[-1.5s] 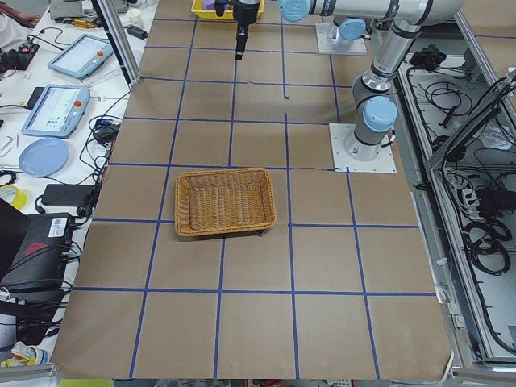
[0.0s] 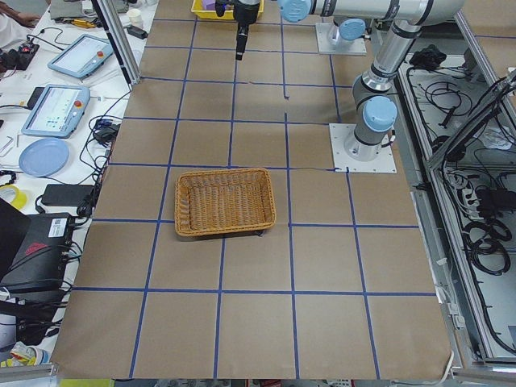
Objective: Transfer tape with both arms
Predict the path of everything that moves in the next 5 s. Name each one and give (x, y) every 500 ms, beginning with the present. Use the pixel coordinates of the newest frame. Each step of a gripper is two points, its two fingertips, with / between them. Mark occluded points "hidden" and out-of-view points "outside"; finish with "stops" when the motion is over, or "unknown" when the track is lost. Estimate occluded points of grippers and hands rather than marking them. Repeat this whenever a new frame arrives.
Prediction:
robot's right gripper: outside outside outside outside outside outside outside (231, 1)/outside outside outside (216, 21)/(216, 19)

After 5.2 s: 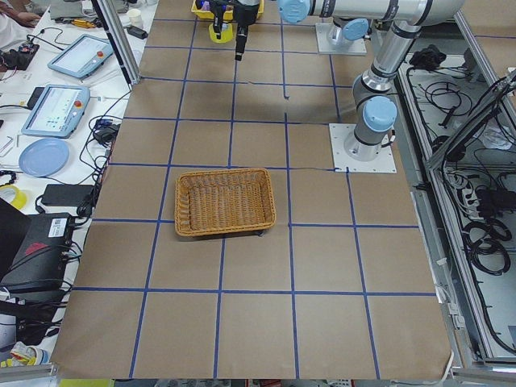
yellow tape roll: (221, 32) (231, 47) (240, 61) (250, 76) (251, 77) (251, 77) (250, 77) (249, 76) (247, 75) (242, 75) (237, 81)
robot's left gripper: (238, 61)/(240, 45) (238, 61)/(240, 45) (238, 61)/(240, 45) (238, 61)/(239, 45) (238, 62)/(239, 46) (233, 65)/(233, 48) (236, 79)/(236, 65) (246, 85)/(245, 73) (246, 87)/(246, 81) (245, 84)/(245, 81) (236, 91)/(236, 87)
robot's right gripper: (220, 38)/(220, 36) (240, 74)/(241, 72) (249, 86)/(250, 83) (248, 88)/(251, 78) (236, 64)/(238, 52) (232, 27)/(233, 16) outside outside stops

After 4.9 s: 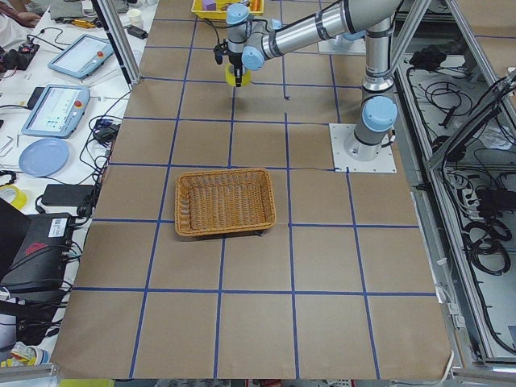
yellow tape roll: (238, 75) (233, 113) (228, 151) (223, 184) (222, 192) (220, 199) stops
robot's left gripper: (238, 87)/(238, 84) (222, 119)/(222, 115) (227, 176)/(227, 171) (222, 199)/(222, 194) (218, 204)/(218, 192) (207, 164)/(210, 145) (222, 99)/(221, 82) (238, 60)/(238, 45) (234, 55)/(233, 39) stops

